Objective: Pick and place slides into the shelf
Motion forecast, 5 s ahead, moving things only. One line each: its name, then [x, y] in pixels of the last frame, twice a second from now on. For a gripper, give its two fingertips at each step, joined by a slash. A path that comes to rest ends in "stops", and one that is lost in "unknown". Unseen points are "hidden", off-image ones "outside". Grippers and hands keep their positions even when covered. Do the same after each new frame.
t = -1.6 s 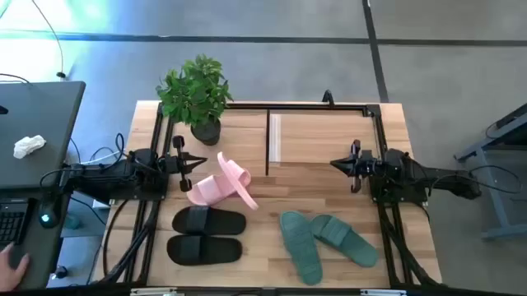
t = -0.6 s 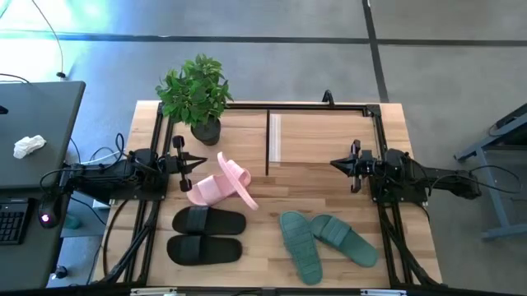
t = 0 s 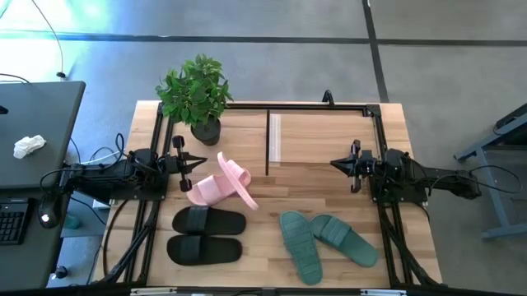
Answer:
robot's right gripper: [330, 163]/[330, 163] [331, 161]/[331, 161] [375, 144]/[375, 144] [388, 158]/[388, 158] [322, 201]/[322, 201] [349, 248]/[349, 248] [373, 250]/[373, 250] [363, 231]/[363, 231] [345, 233]/[345, 230] [347, 243]/[348, 234] [339, 230]/[340, 225]

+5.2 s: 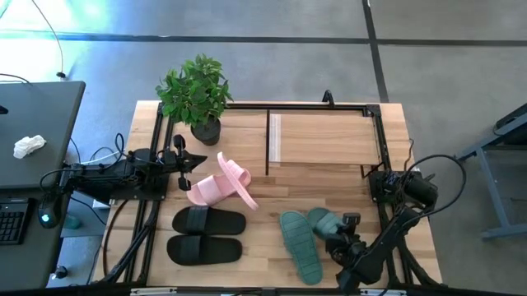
green slide sandal: [338, 235] [333, 230] [324, 209] [340, 199] [350, 191] [349, 189] stops
robot's right gripper: [338, 225]/[338, 225] [340, 219]/[340, 219] [331, 196]/[331, 196] [353, 184]/[353, 184] [358, 178]/[358, 178] [357, 177]/[357, 177] [354, 180]/[357, 175] [348, 190]/[353, 184] [346, 240]/[349, 234] [357, 240]/[360, 237] [354, 225]/[357, 222]

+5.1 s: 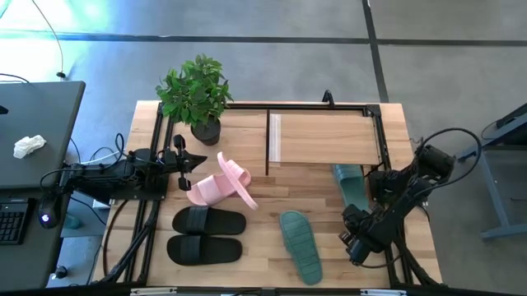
green slide sandal: [350, 186] [350, 181] [349, 169] [348, 160] stops
robot's left gripper: [208, 159]/[208, 159] [208, 159]/[208, 159] [208, 159]/[208, 159] [208, 159]/[208, 159] [208, 160]/[208, 160] [195, 179]/[195, 179] [174, 185]/[174, 185] [215, 228]/[215, 228] [248, 239]/[248, 239] [263, 233]/[263, 233] [270, 230]/[263, 232]
robot's right gripper: [354, 221]/[357, 218] [350, 212]/[354, 209] [343, 200]/[347, 198] [350, 191]/[353, 189] [349, 192]/[352, 190] [334, 198]/[337, 195] [325, 198]/[328, 195] stops

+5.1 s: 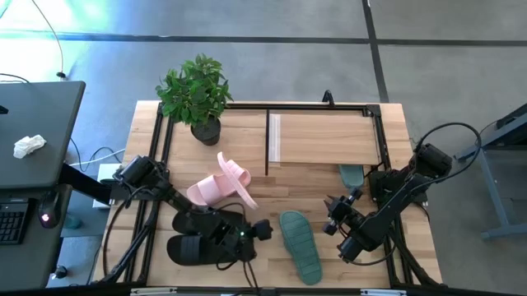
green slide sandal: [301, 247] [301, 247] [301, 247] [302, 247] [303, 248] [304, 249] [296, 252] [285, 256] [276, 256] [275, 238] [279, 218]
black slide sandal: [204, 250] [210, 252] [219, 252] stops
robot's left gripper: [273, 231]/[264, 233] [283, 225]/[275, 226] [288, 217]/[281, 220] [292, 216]/[284, 220] [289, 220]/[288, 221] [289, 222]/[288, 223] [286, 227]/[285, 227] [277, 223]/[276, 224] [273, 210]/[271, 211] [263, 201]/[262, 202] [259, 188]/[258, 189]
robot's right gripper: [325, 200]/[327, 196] [324, 200]/[327, 196] [324, 200]/[327, 196] [324, 200]/[327, 196] [324, 200]/[327, 196] [324, 200]/[327, 196] [321, 199]/[324, 195] [314, 214]/[316, 209] [311, 234]/[311, 229] [307, 232]/[306, 228] [307, 225]/[306, 223]

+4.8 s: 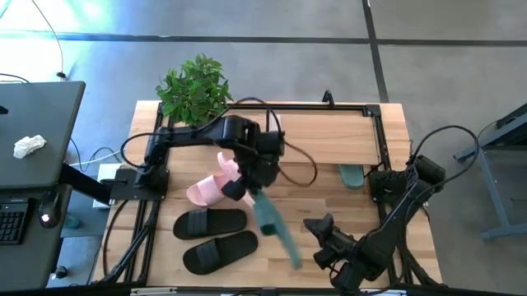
green slide sandal: [275, 228] [286, 204] [287, 198] [287, 193] [287, 192] [287, 192] [291, 192] [295, 193] [299, 194] [320, 224] [322, 257]
robot's left gripper: [258, 194]/[257, 195] [261, 175]/[261, 176] [261, 172]/[261, 173] [261, 169]/[261, 170] [262, 167]/[261, 168] [261, 167]/[261, 168] [261, 167]/[261, 168] [263, 165]/[260, 170] [261, 163]/[256, 170] [250, 182]/[243, 189] [246, 194]/[239, 200]
robot's right gripper: [306, 225]/[304, 221] [313, 231]/[314, 226] [331, 223]/[337, 215] [323, 221]/[329, 213] [313, 221]/[319, 211] [306, 217]/[315, 204] [305, 204]/[313, 195] [311, 196]/[312, 194] [321, 205]/[322, 203] [341, 235]/[343, 233] [339, 267]/[341, 266]

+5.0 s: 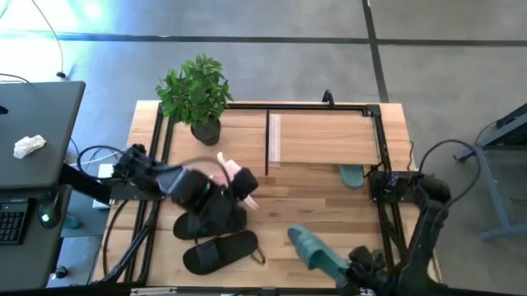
green slide sandal: [322, 257] [300, 237] [278, 224] [256, 212] [239, 203] [240, 205] [241, 208] [243, 208] [250, 211] [258, 217] [261, 221]
robot's left gripper: [246, 194]/[239, 200] [231, 205]/[228, 207] [233, 207]/[234, 209] [242, 218]/[242, 220] [251, 216]/[250, 219] [253, 215]/[252, 218] [253, 217]/[253, 220] [254, 219]/[253, 219] [257, 225]/[257, 225] [261, 235]/[261, 235] [260, 237]/[260, 237]
robot's right gripper: [339, 267]/[341, 266] [316, 248]/[318, 247] [286, 218]/[288, 217] [266, 208]/[267, 207] [261, 214]/[263, 213] [261, 220]/[263, 218] [259, 221]/[261, 220] [260, 222]/[262, 221] [274, 224]/[275, 222] [281, 232]/[283, 230] [280, 234]/[287, 222]

